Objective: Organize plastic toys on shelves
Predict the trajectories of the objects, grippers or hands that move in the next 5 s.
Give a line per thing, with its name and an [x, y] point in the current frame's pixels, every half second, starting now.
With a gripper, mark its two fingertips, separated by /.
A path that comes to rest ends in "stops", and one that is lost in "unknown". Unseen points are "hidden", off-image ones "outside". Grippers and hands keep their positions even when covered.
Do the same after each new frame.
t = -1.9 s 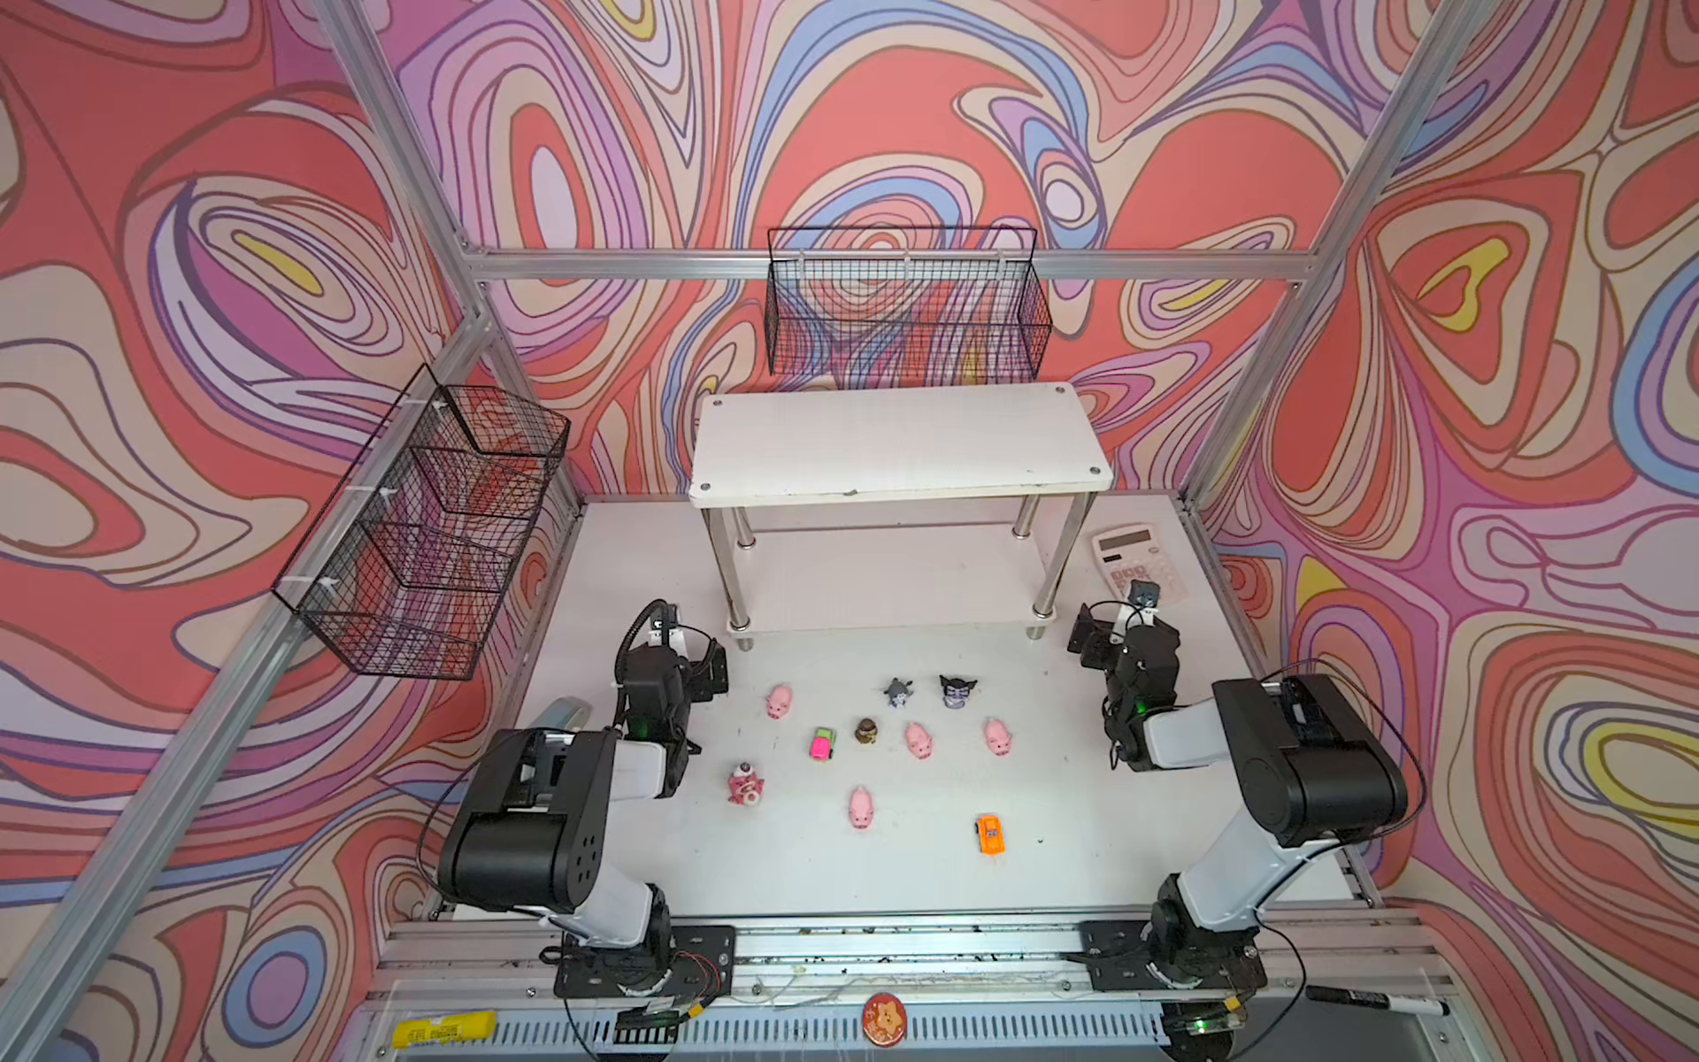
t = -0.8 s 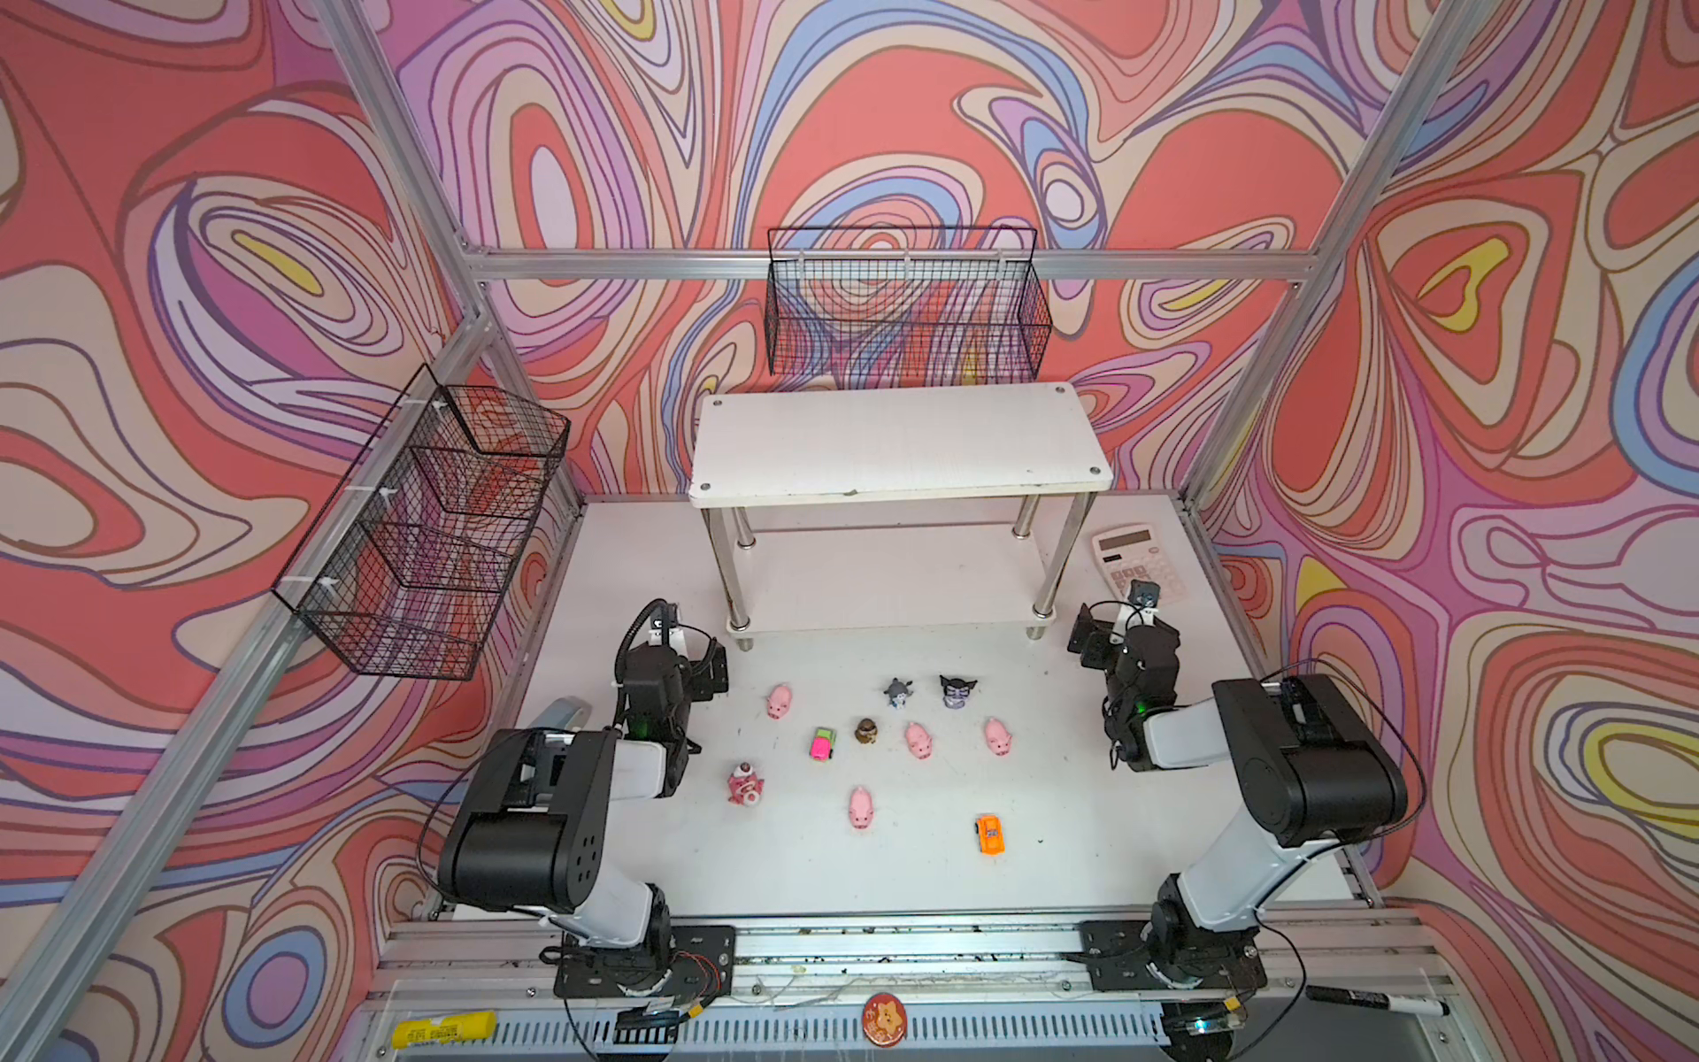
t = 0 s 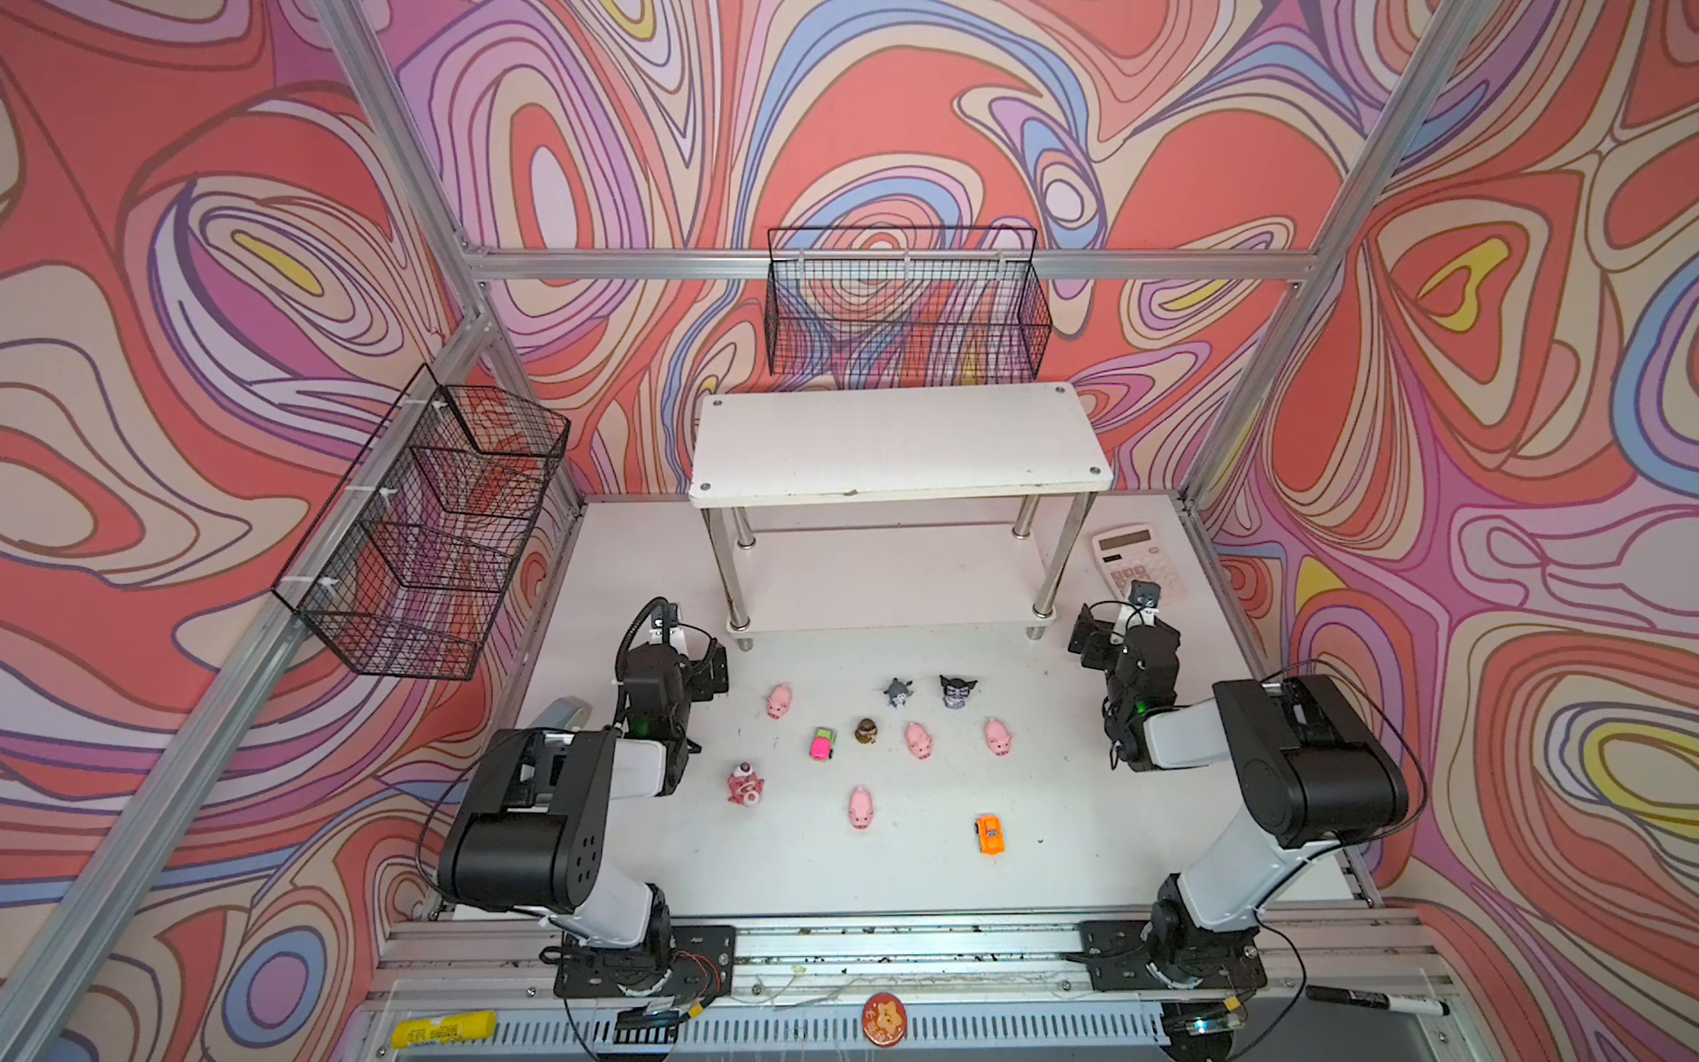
robot's left gripper: [651, 645]/[716, 642] [639, 615]/[708, 611] [648, 606]/[717, 604] [686, 604]/[757, 606] [754, 643]/[827, 660] [758, 673]/[830, 691] [764, 687]/[834, 707] [769, 694]/[837, 717] [773, 695]/[841, 718] stops
robot's right gripper: [1083, 608]/[1143, 618] [1082, 611]/[1143, 622] [1089, 552]/[1151, 562] [1067, 577]/[1133, 593] [1033, 628]/[1093, 643] [971, 665]/[1027, 670] [982, 716]/[1032, 716] [977, 733]/[1021, 731] [978, 733]/[1016, 732] stops

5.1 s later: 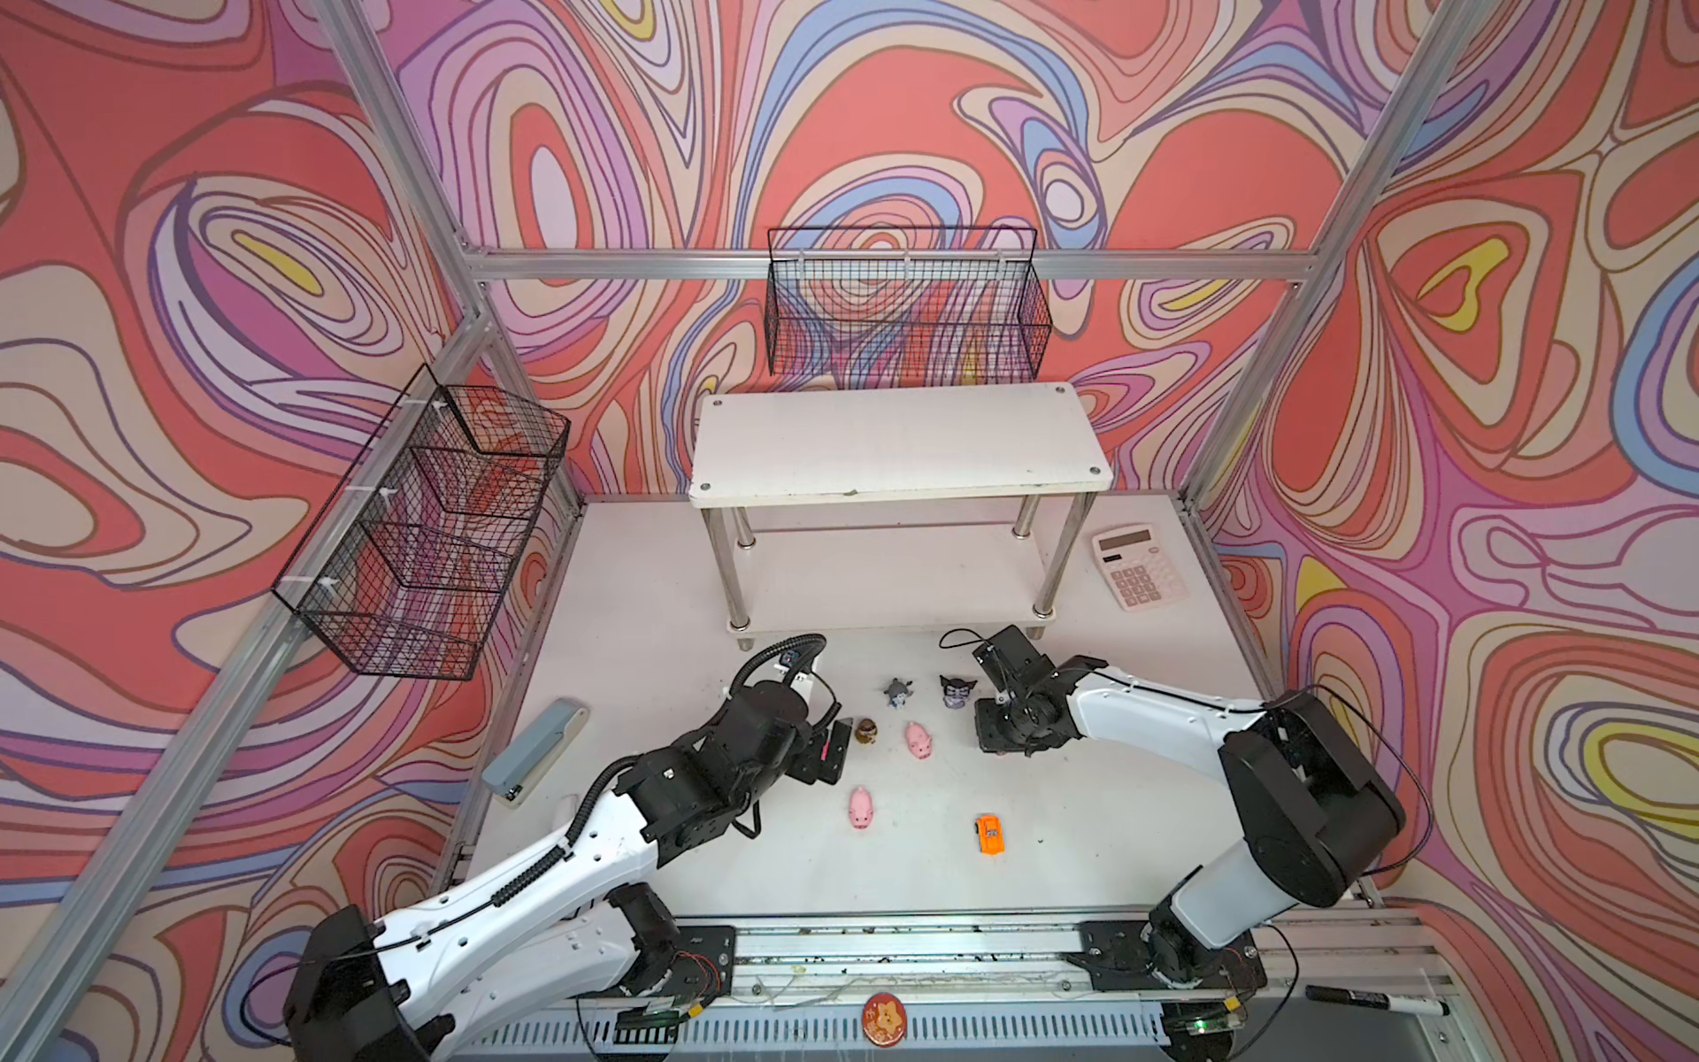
robot's left gripper: [784, 696]/[850, 723] [783, 695]/[849, 722] [783, 693]/[849, 720] [796, 671]/[863, 700] [821, 629]/[891, 665] [834, 626]/[902, 666] [847, 617]/[913, 661] [854, 602]/[920, 648] [848, 598]/[916, 644] [840, 594]/[909, 640] [811, 640]/[879, 683]
robot's right gripper: [982, 736]/[1007, 736] [990, 739]/[1005, 739] [998, 708]/[1014, 707] [1014, 626]/[1032, 625] [1035, 545]/[1054, 544] [1029, 467]/[1048, 466] [1048, 447]/[1067, 447] [1044, 446]/[1064, 446] [1028, 449]/[1066, 449] [1034, 440]/[1089, 441] [1077, 527]/[1135, 531]

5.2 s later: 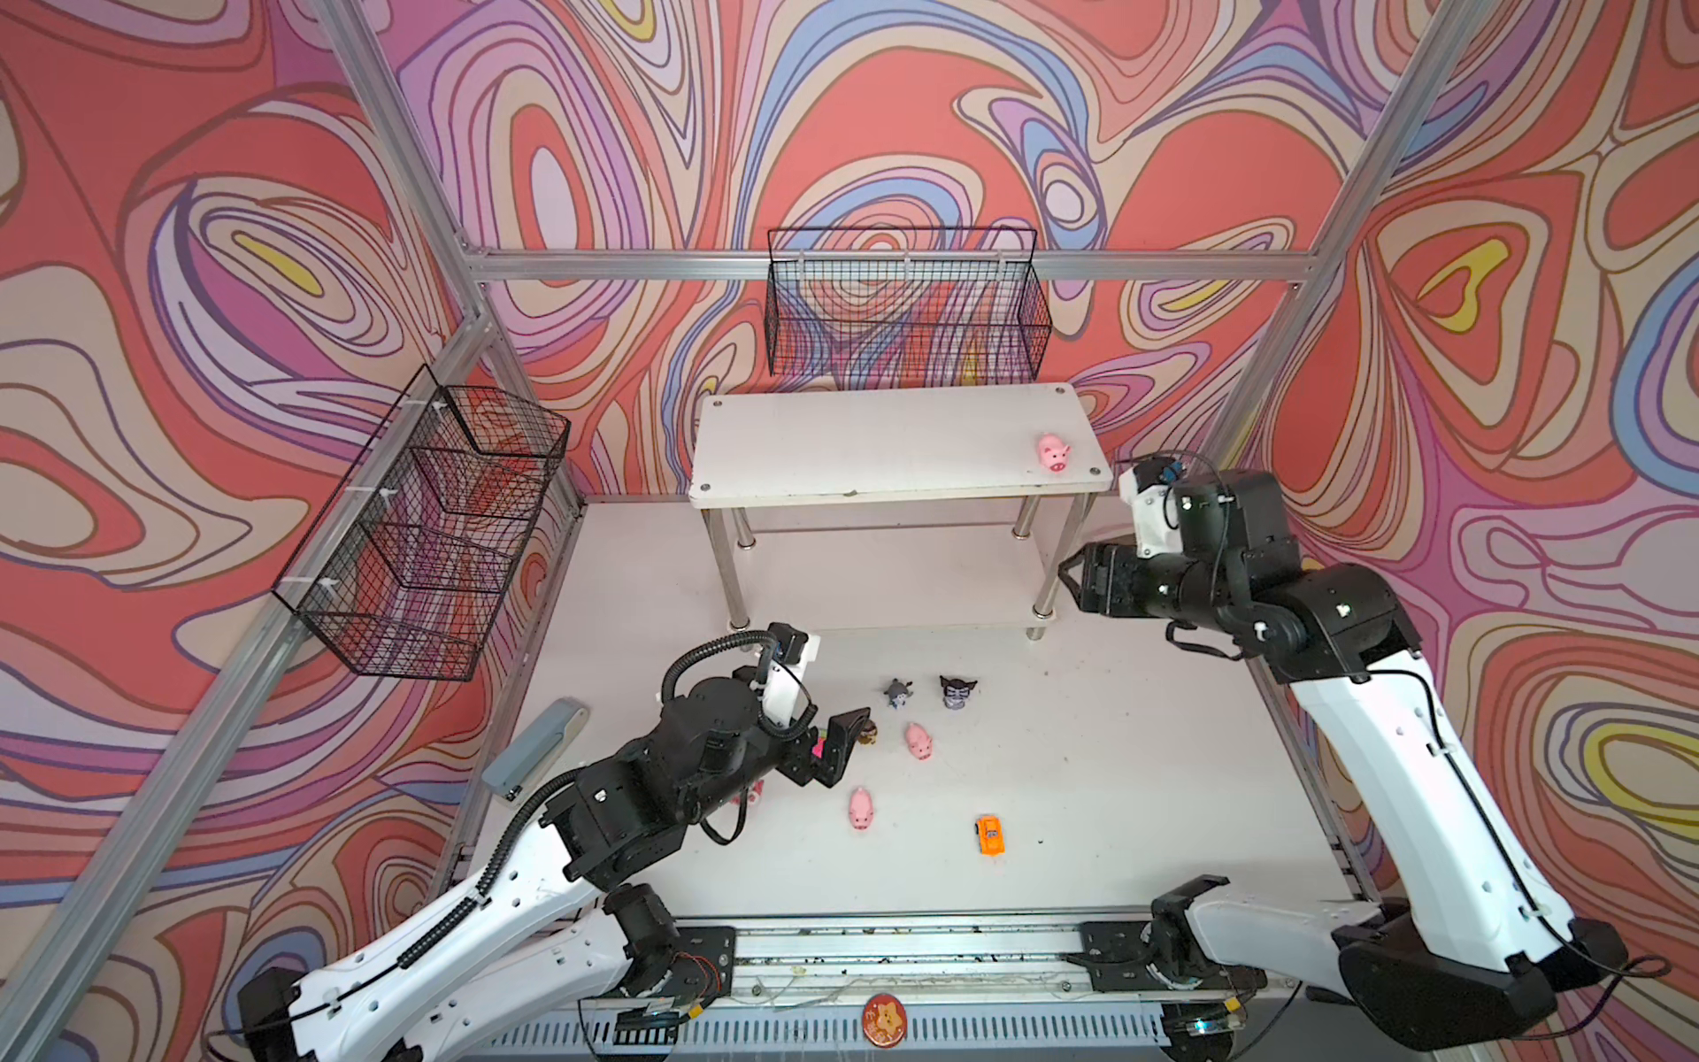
robot's left gripper: [803, 674]/[868, 712] [791, 731]/[855, 764] [797, 739]/[861, 770] [794, 746]/[857, 777] [791, 746]/[854, 777] [787, 745]/[851, 776] [787, 742]/[852, 773] [786, 741]/[850, 771] [785, 738]/[849, 769] [789, 721]/[855, 753] [795, 701]/[862, 736]
robot's right gripper: [1060, 570]/[1114, 572] [1014, 718]/[1057, 719] [987, 822]/[1027, 820] [981, 828]/[1021, 828] [977, 835]/[1012, 834] [975, 839]/[1005, 837] [979, 839]/[1003, 836] [977, 836]/[996, 834] [968, 811]/[986, 809] [957, 756]/[975, 754] [964, 660]/[982, 657]

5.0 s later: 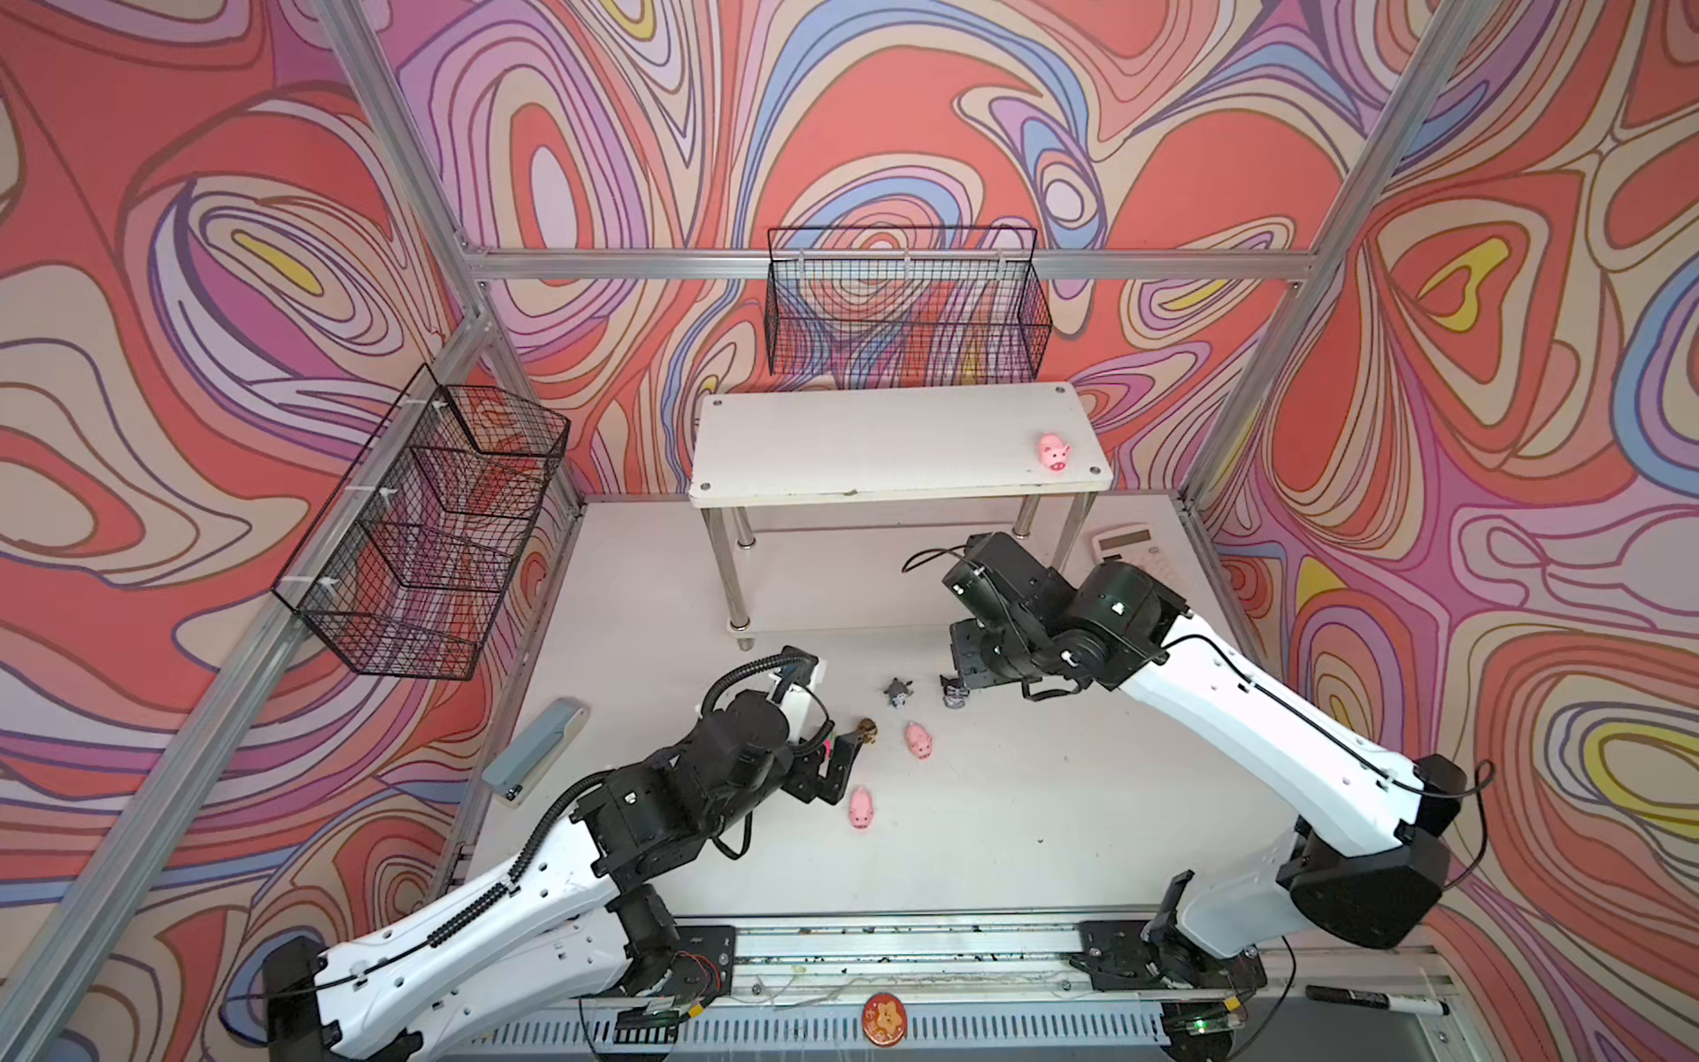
robot's left gripper: [796, 700]/[863, 736] [816, 671]/[883, 713] [828, 647]/[894, 695] [823, 634]/[890, 683] [823, 630]/[891, 679] [822, 628]/[889, 678] [820, 628]/[888, 677] [814, 625]/[883, 673] [811, 623]/[881, 671] [803, 621]/[875, 666] [785, 634]/[860, 672]
robot's right gripper: [964, 655]/[983, 652] [985, 539]/[1004, 536] [981, 484]/[999, 482] [983, 464]/[1001, 463] [980, 459]/[998, 458] [970, 461]/[997, 459] [966, 460]/[1000, 458] [970, 459]/[998, 458] [960, 455]/[1002, 455] [962, 434]/[1010, 435] [970, 440]/[1020, 440]

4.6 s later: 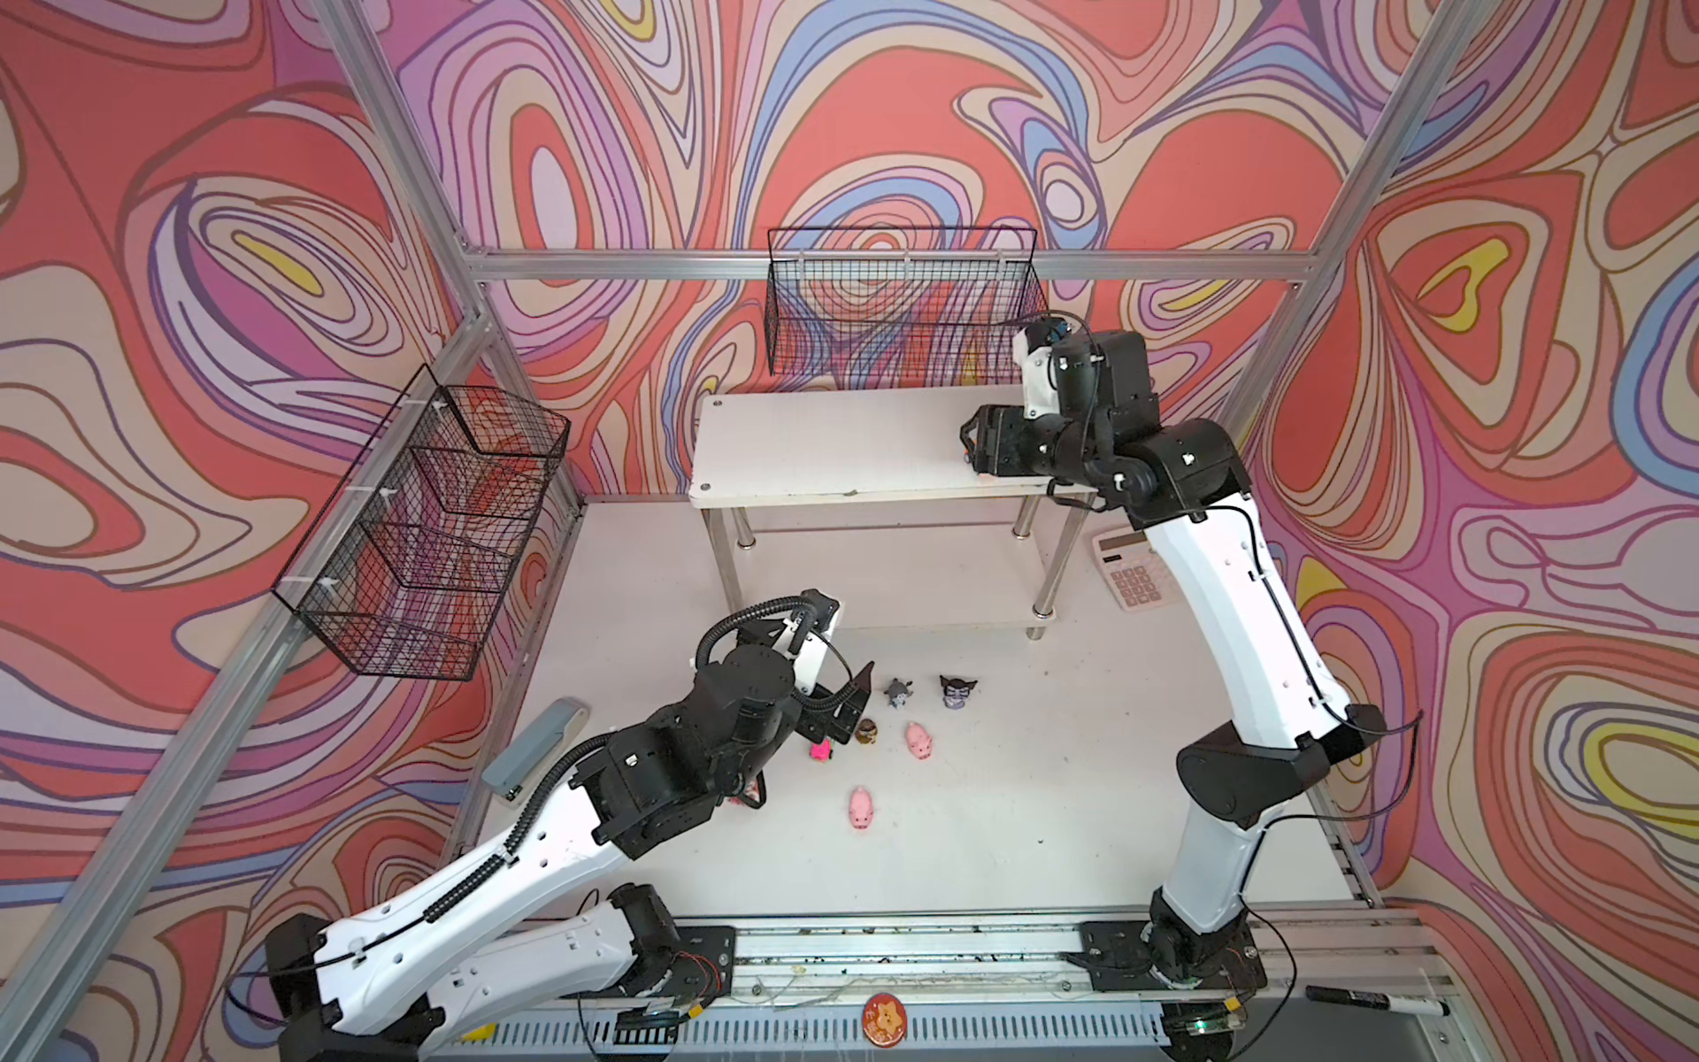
robot's left gripper: [798, 622]/[872, 665] [778, 643]/[854, 678] [747, 698]/[819, 714] [761, 729]/[830, 740] [778, 743]/[841, 755] [781, 737]/[843, 745] [791, 740]/[843, 747] [797, 745]/[841, 751] [801, 746]/[837, 751] stops
robot's right gripper: [965, 432]/[1014, 433] [974, 447]/[1024, 446] [972, 537]/[1021, 529] [990, 625]/[1045, 614] [989, 644]/[1044, 632] stops

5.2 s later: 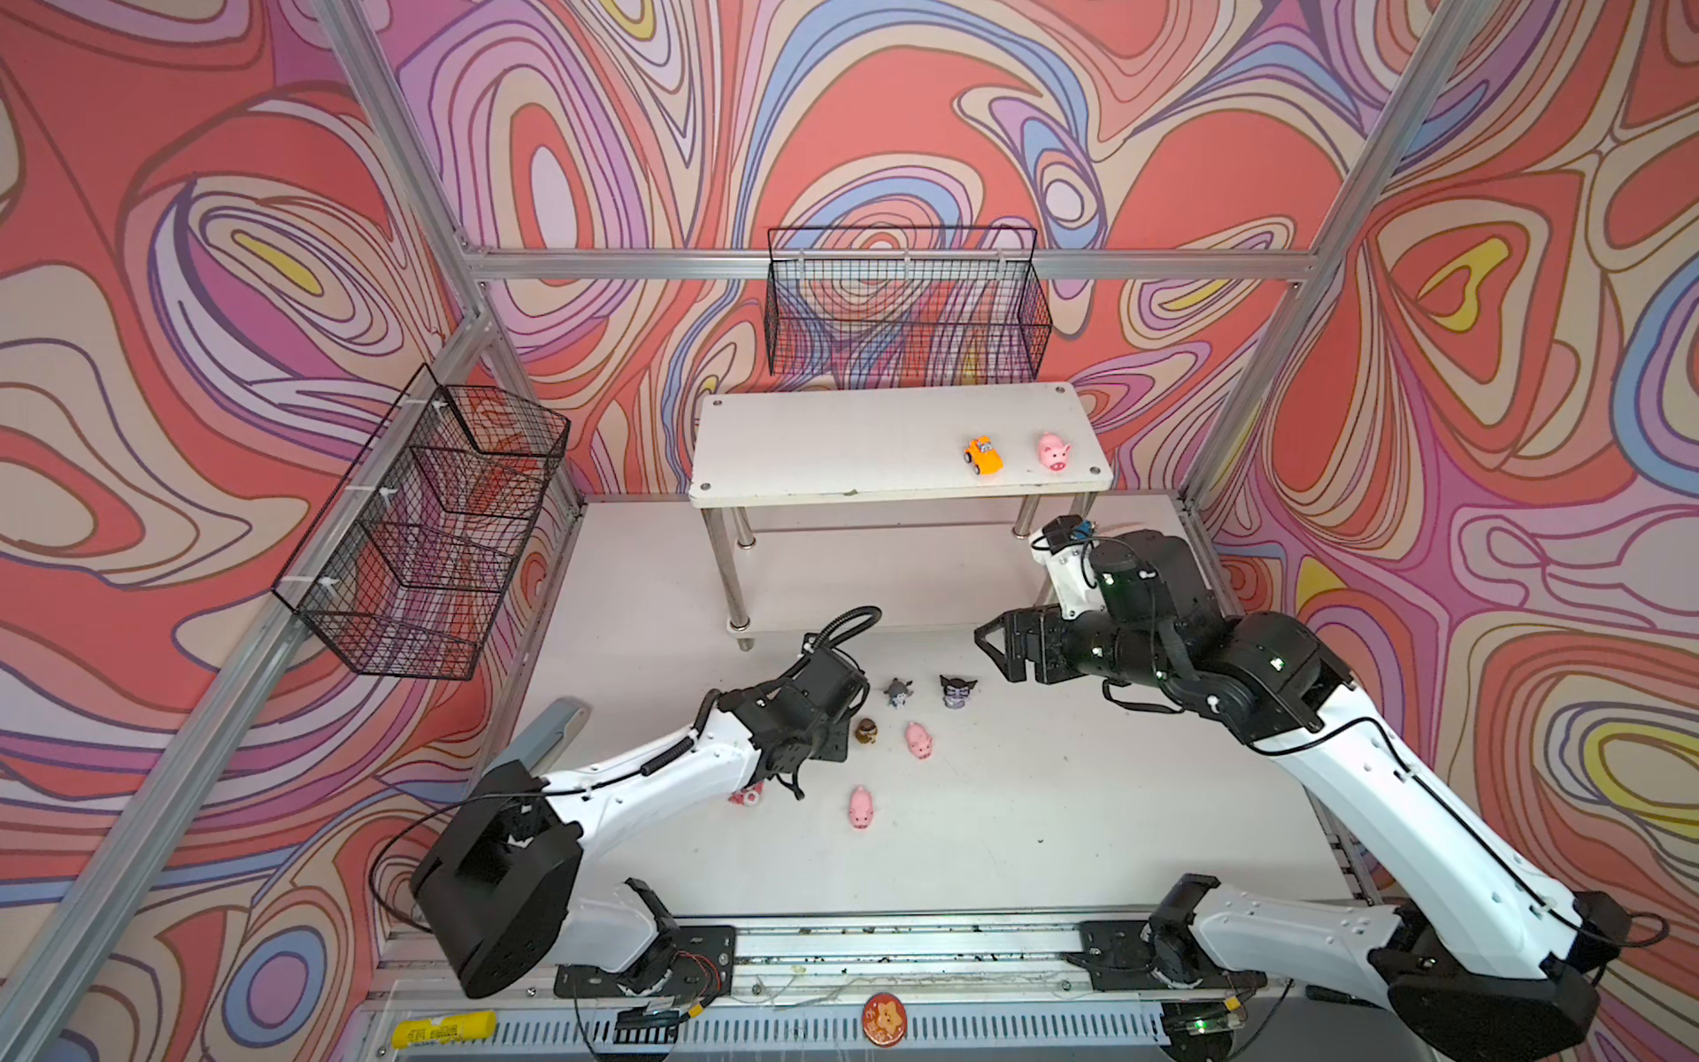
robot's left gripper: [811, 723]/[832, 726] [801, 730]/[822, 733] [791, 741]/[811, 743] [797, 736]/[822, 738] [803, 715]/[835, 717] [777, 742]/[821, 745] [783, 740]/[830, 742] [789, 736]/[829, 737] [796, 736]/[825, 737] stops

